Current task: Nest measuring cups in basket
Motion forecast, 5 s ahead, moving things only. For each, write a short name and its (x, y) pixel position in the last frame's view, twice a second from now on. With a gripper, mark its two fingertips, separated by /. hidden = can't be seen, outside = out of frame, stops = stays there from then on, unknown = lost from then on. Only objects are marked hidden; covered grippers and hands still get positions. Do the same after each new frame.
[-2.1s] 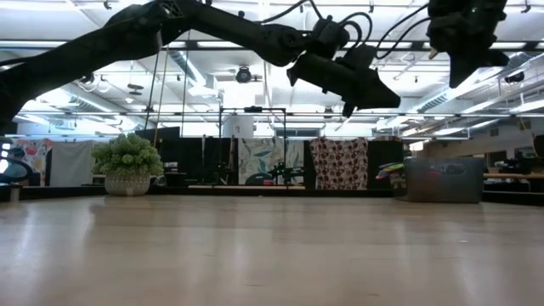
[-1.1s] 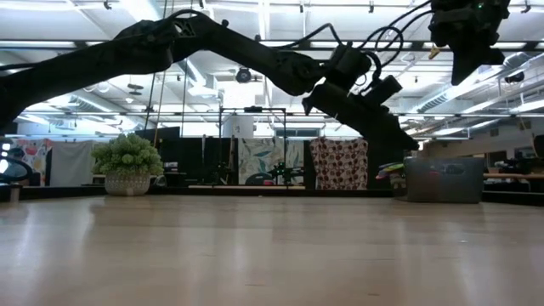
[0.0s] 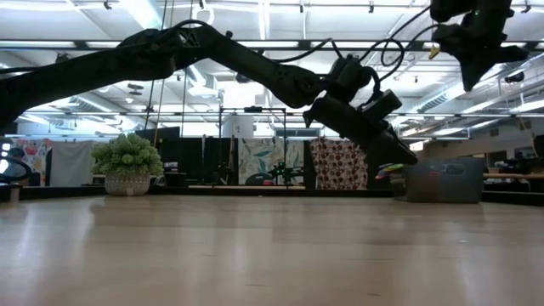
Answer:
gray plastic basket: (439, 179) (439, 179) (439, 179) (432, 179) (423, 178) (409, 178) (379, 177) (373, 177) stops
stack of colorful measuring cups: (411, 178) (411, 178) (411, 178) (405, 178) (398, 178) (385, 178) (354, 178) (346, 175) (345, 177) (347, 177) (349, 178)
robot's left gripper: (415, 158)/(418, 163) (414, 158)/(417, 164) (414, 158)/(417, 163) (414, 157)/(417, 163) (408, 163)/(411, 169) (403, 169)/(405, 171) (408, 171)/(408, 172) (399, 169)/(399, 169) (396, 172)/(396, 172) (392, 169)/(392, 170) (379, 125)/(379, 126)
robot's right gripper: (465, 91)/(465, 91) (480, 116)/(481, 116) (477, 156)/(477, 156) (473, 173)/(474, 173) (474, 180)/(475, 180) (474, 180)/(475, 180) (473, 180)/(474, 180) (473, 180)/(473, 180) (472, 180)/(473, 180) (472, 180)/(473, 180) (473, 175)/(474, 175)

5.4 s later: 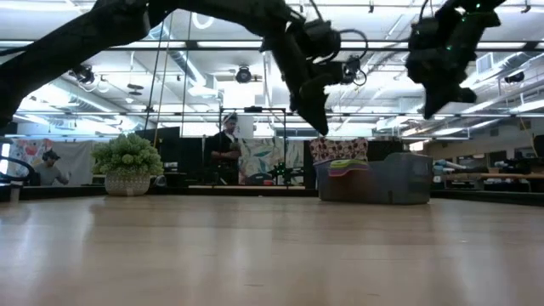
robot's left gripper: (326, 135)/(327, 135) (316, 153)/(317, 153) (313, 159)/(313, 159) (310, 174)/(310, 174) (321, 172)/(321, 172) (349, 166)/(349, 166) (330, 165)/(330, 165) (312, 170)/(312, 170) (310, 181)/(310, 181) (326, 182)/(326, 182) (341, 176)/(341, 176)
robot's right gripper: (427, 120)/(427, 120) (400, 132)/(401, 132) (408, 150)/(409, 150) (409, 164)/(409, 164) (407, 166)/(407, 166) (404, 165)/(405, 166) (402, 165)/(402, 165) (400, 164)/(400, 164) (399, 164)/(399, 164) (395, 162)/(396, 162) (394, 162)/(394, 162)

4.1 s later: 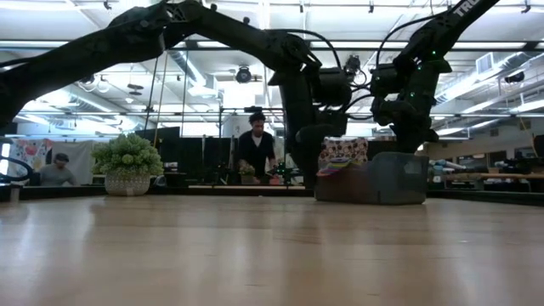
robot's left gripper: (311, 186)/(311, 186) (330, 181)/(330, 181) (340, 176)/(340, 176) (344, 169)/(345, 169) (320, 170)/(320, 170) (324, 174)/(324, 174) (311, 166)/(311, 166) (316, 178)/(316, 178) (329, 174)/(329, 174) (355, 166)/(355, 166) (334, 163)/(334, 162)
robot's right gripper: (399, 164)/(399, 164) (395, 162)/(395, 162) (393, 161)/(393, 162) (391, 161)/(391, 161) (387, 160)/(388, 160) (386, 160)/(387, 160) (385, 159)/(385, 159) (386, 162)/(387, 163) (382, 161)/(382, 161) stops

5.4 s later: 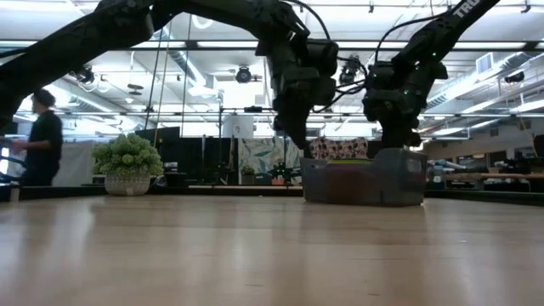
gray plastic basket: (365, 178) (365, 178) (377, 179) (401, 179) (412, 179) (419, 179) (419, 179) (416, 179) (429, 179) (438, 180) (439, 180)
stack of colorful measuring cups: (347, 180) (347, 180) (355, 180) (373, 181) (383, 181) (389, 181) (389, 181) (388, 181) (399, 181) (408, 181) (410, 181)
robot's left gripper: (302, 149)/(302, 149) (299, 167)/(299, 167) (329, 185)/(329, 185) (351, 190)/(351, 190) (368, 175)/(368, 175) (360, 171)/(361, 171) (352, 163)/(352, 163) (345, 149)/(345, 149) stops
robot's right gripper: (381, 159)/(381, 160) (376, 140)/(376, 140) (382, 122)/(382, 122) (400, 124)/(400, 124) (407, 125)/(407, 125) (429, 123)/(429, 124) (421, 159)/(421, 159) (407, 175)/(407, 175) (419, 174)/(419, 174) (422, 172)/(422, 172) (426, 176)/(426, 176)

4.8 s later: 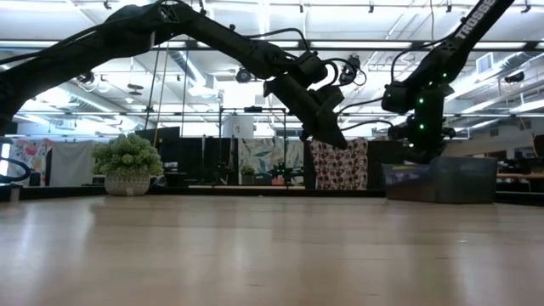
robot's left gripper: (346, 148)/(346, 148) (348, 147)/(348, 147) (344, 147)/(344, 147) (355, 150)/(355, 150) (387, 146)/(387, 146) (376, 148)/(376, 148) (356, 152)/(357, 152) (348, 152)/(349, 152) stops
robot's right gripper: (426, 175)/(426, 175) (425, 174)/(425, 174) (419, 158)/(419, 158) (428, 119)/(428, 119) (444, 95)/(444, 95) (465, 105)/(465, 105) (449, 165)/(449, 165) (431, 171)/(431, 171) (419, 173)/(419, 173) (375, 162)/(375, 162) (372, 183)/(372, 183)

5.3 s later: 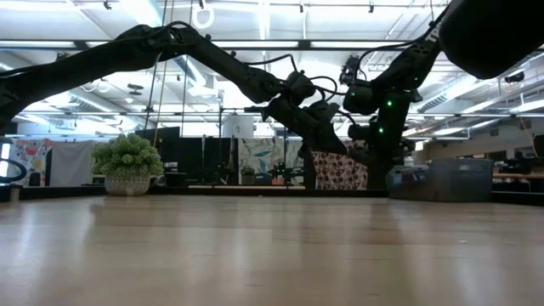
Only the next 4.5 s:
robot's left gripper: (348, 152)/(348, 152) (349, 151)/(349, 150) (339, 132)/(339, 132) (296, 39)/(296, 39) outside outside outside outside outside outside
robot's right gripper: (376, 183)/(376, 183) (394, 183)/(394, 183) (370, 149)/(370, 149) (375, 44)/(375, 44) outside outside outside outside outside (469, 12)/(469, 12)

